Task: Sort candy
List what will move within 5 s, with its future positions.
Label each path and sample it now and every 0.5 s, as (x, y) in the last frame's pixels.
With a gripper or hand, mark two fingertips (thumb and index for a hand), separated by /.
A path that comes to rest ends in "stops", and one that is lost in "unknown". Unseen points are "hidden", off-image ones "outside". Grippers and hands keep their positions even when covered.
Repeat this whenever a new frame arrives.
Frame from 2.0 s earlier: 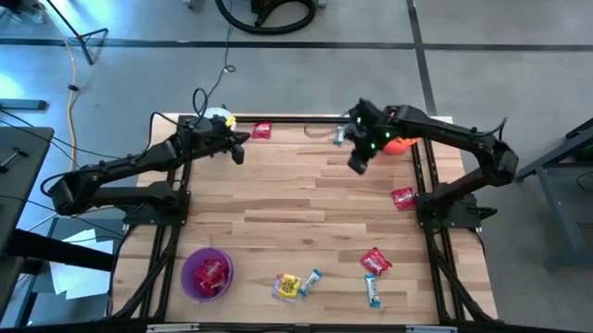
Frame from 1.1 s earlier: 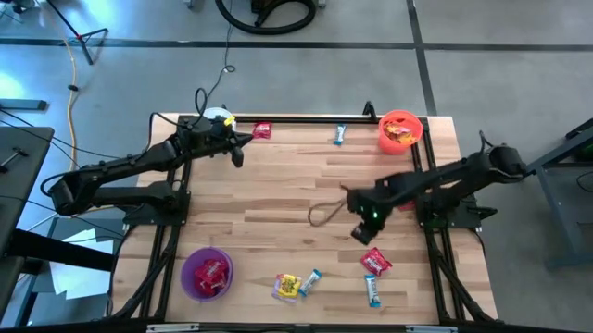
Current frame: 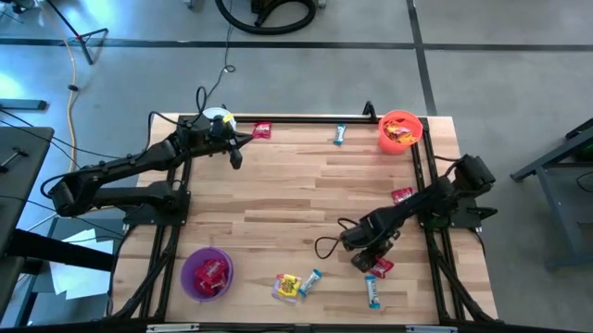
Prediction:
red candy packet: (378, 265) (376, 266) (374, 267) (372, 268) (356, 254) (337, 223) (308, 145) (302, 136) (299, 131) (299, 131) (291, 138)
robot's left gripper: (253, 137)/(253, 137) (252, 136)/(252, 136) (251, 136)/(251, 136) (251, 137)/(251, 137) (250, 138)/(250, 138) (253, 144)/(253, 144) (271, 144)/(271, 146) (292, 127)/(293, 130) (294, 126)/(294, 130) (294, 125)/(294, 126) (289, 133)/(289, 133)
robot's right gripper: (372, 266)/(379, 259) (360, 246)/(361, 245) (374, 261)/(380, 252) (377, 272)/(382, 263) (375, 268)/(376, 268) (342, 228)/(342, 228) (318, 145)/(318, 145) (311, 139)/(311, 139) (309, 138)/(309, 138) (308, 140)/(308, 140) (308, 140)/(312, 134)

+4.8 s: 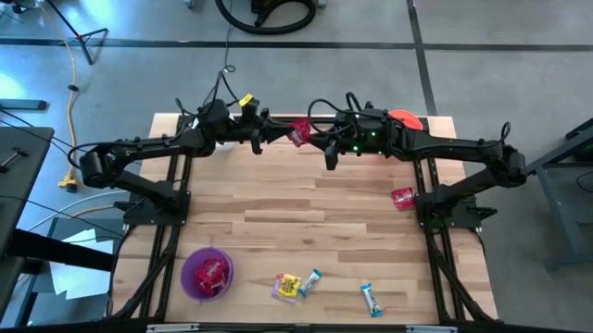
red candy packet: (300, 132) (273, 159) (224, 237) (200, 269) (206, 272) stops
blue and white candy bar: (309, 282) (309, 282) (309, 282) (309, 282) (309, 282) (309, 282) (309, 282) (309, 282) (309, 282) (308, 289) (309, 256)
robot's left gripper: (294, 128)/(294, 128) (272, 148)/(272, 148) (226, 229)/(226, 229) (208, 266)/(208, 266) (208, 268)/(209, 270) (202, 263)/(202, 268) (217, 222)/(217, 222) (242, 188)/(242, 188) (240, 188)/(240, 188) (240, 186)/(240, 186) (241, 177)/(241, 177)
robot's right gripper: (308, 139)/(310, 136) (310, 145)/(315, 135) (318, 137)/(318, 136) (321, 135)/(321, 135) (321, 135)/(321, 135) (323, 144)/(323, 144) (327, 210)/(327, 210) (322, 264)/(323, 261) (316, 275)/(317, 267) (314, 281)/(314, 280) (310, 261)/(310, 261)

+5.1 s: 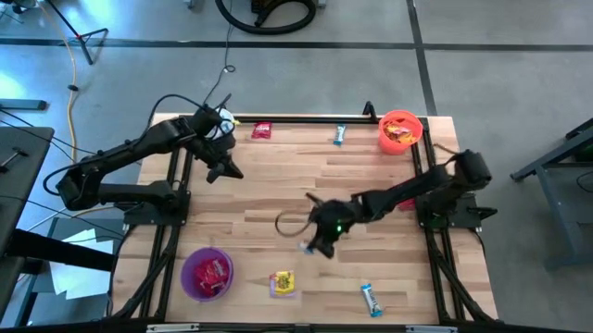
blue and white candy bar: (309, 248) (300, 211) (293, 190) (295, 184) (297, 183) hidden hidden (219, 132) stops
robot's left gripper: (242, 177)/(242, 177) (262, 170)/(261, 174) (285, 174)/(282, 183) (296, 182)/(292, 190) (298, 183)/(296, 186) (295, 174)/(295, 174) (268, 137)/(268, 137) (221, 118)/(221, 118) (217, 123)/(221, 125) (213, 118)/(220, 121) (229, 133)/(233, 137)
robot's right gripper: (308, 249)/(308, 249) (301, 201)/(301, 201) (297, 185)/(297, 185) (294, 179)/(294, 179) (293, 178)/(293, 178) (292, 173)/(293, 171) (295, 146)/(297, 142) (297, 142)/(300, 137) (301, 150)/(305, 145) (328, 147)/(335, 145) (384, 204)/(389, 198)

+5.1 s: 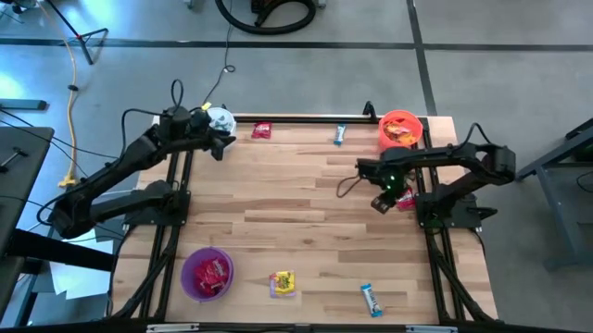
red candy packet: (403, 198) (403, 199) (395, 191) (340, 189) (277, 220) (228, 249) (214, 266) stops
robot's left gripper: (230, 134)/(235, 138) (233, 137)/(237, 141) (234, 140)/(239, 144) (237, 153)/(238, 157) (232, 152)/(232, 152) (231, 147)/(231, 147) stops
robot's right gripper: (391, 206)/(397, 200) (393, 202)/(400, 197) (389, 192)/(390, 191) (333, 186)/(333, 186) (271, 219)/(271, 219) (222, 252)/(222, 252) (217, 264)/(217, 264) (215, 268)/(215, 263) (219, 273)/(219, 266) (269, 284)/(269, 284) (292, 275)/(293, 272)

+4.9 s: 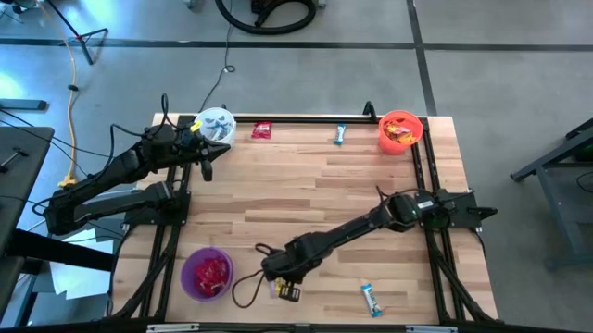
yellow candy packet: (283, 284) (281, 285) (278, 280) (283, 232) (330, 146) (381, 126) (392, 127) stops
robot's left gripper: (230, 146)/(230, 146) (230, 146)/(230, 146) (230, 146)/(230, 146) (230, 148)/(230, 148) (232, 152)/(232, 152) (239, 153)/(239, 153) (253, 144)/(253, 144) (269, 138)/(269, 138) (278, 139)/(278, 139) (284, 133)/(284, 133) (294, 132)/(294, 132)
robot's right gripper: (291, 276)/(291, 274) (290, 284)/(294, 274) (288, 277)/(289, 276) (289, 233)/(289, 233) (339, 144)/(339, 144) (396, 113)/(396, 113) (402, 130)/(402, 130) (398, 118)/(405, 117) (350, 109)/(355, 108) (346, 127)/(346, 127) (341, 135)/(341, 135)

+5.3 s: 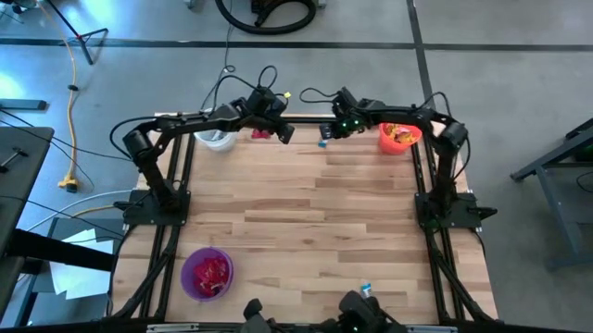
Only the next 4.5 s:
hand on the left: outside outside outside outside (301, 318)/(290, 307) (289, 312)/(281, 301) (288, 312)/(279, 301) (289, 315)/(280, 302) (291, 317)/(281, 304) (290, 321)/(283, 309)
robot's left gripper: (293, 129)/(293, 129) (308, 131)/(310, 132) (316, 134)/(324, 138) (318, 129)/(326, 134) (316, 113)/(323, 117) (312, 120)/(312, 120) (311, 123)/(311, 123) (309, 125)/(309, 125) (307, 126)/(310, 129) (310, 131)/(312, 135)
robot's right gripper: (330, 136)/(330, 136) (351, 116)/(351, 116) (367, 109)/(367, 109) (374, 109)/(374, 109) (371, 110)/(371, 110) (348, 113)/(348, 113) (337, 122)/(337, 122) (327, 138)/(327, 138) (319, 135)/(319, 135) (326, 123)/(326, 123)

